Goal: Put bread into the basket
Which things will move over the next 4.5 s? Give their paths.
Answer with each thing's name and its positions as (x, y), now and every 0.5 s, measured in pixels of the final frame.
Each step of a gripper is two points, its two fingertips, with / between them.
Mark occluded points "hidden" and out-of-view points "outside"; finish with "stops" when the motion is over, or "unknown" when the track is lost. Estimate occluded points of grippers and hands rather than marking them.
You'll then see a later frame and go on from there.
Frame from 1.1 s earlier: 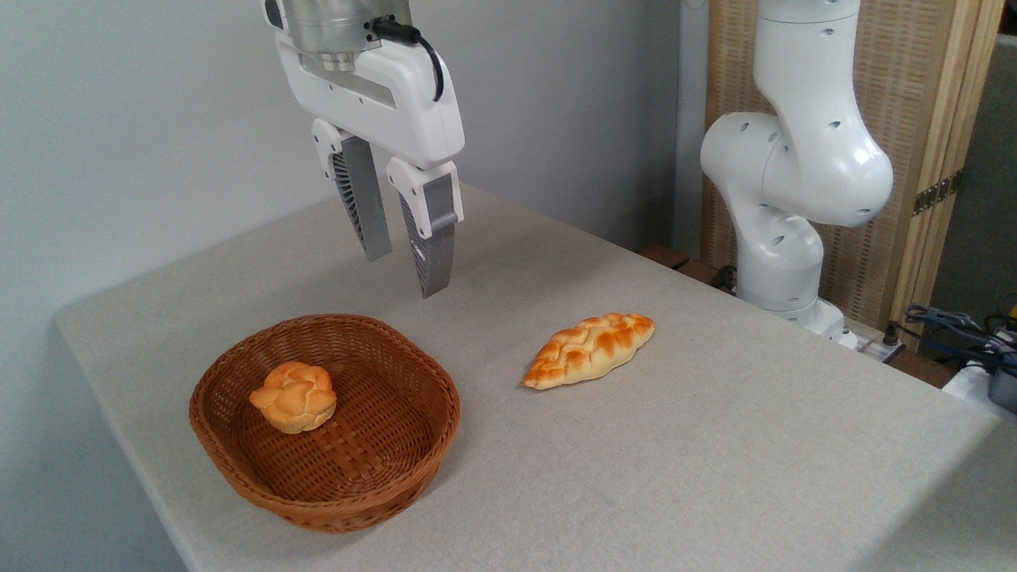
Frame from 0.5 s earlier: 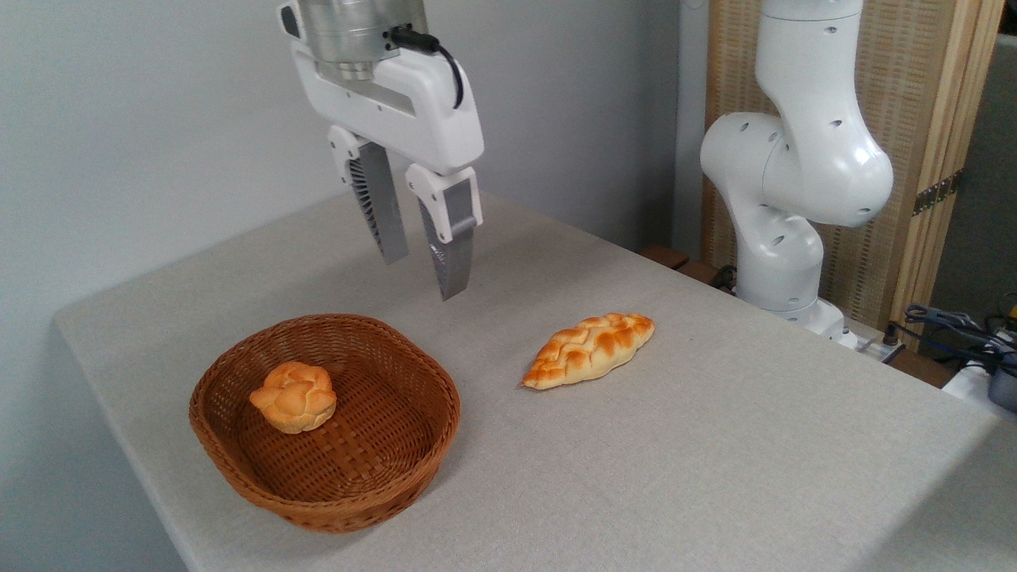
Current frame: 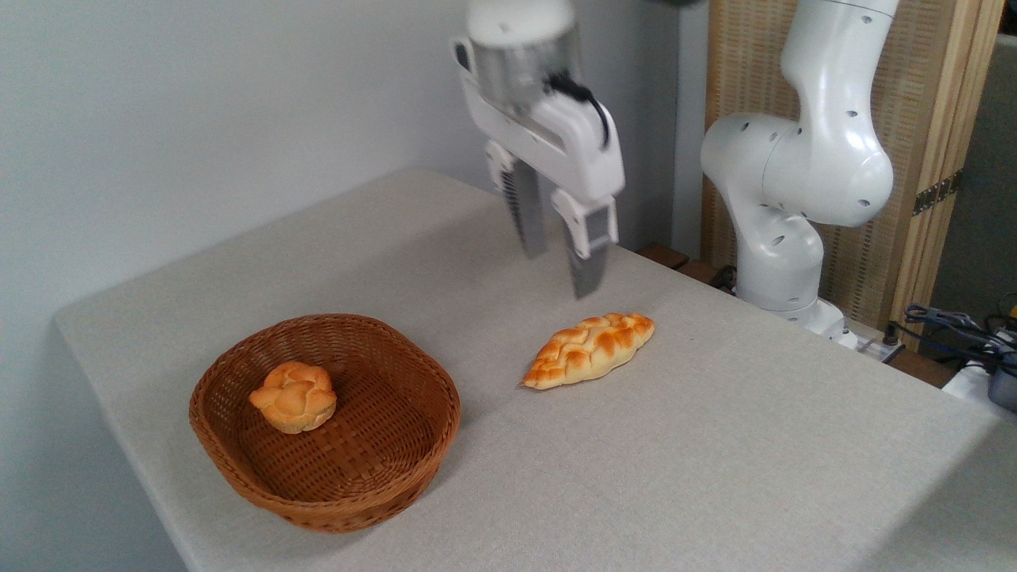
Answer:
long braided bread loaf: (590, 350) (590, 350) (587, 348) (589, 345) (531, 270) (436, 317) (335, 400) (336, 444) (342, 451) (342, 451)
white robot gripper with gray fingers: (536, 254)/(586, 294) (566, 316)/(610, 357) (575, 328)/(614, 365) (584, 333)/(605, 351) (532, 259)/(549, 271) (441, 305)/(457, 321) (345, 387)/(360, 406) (327, 355)/(363, 400) (381, 283)/(433, 330) (411, 264)/(469, 303)

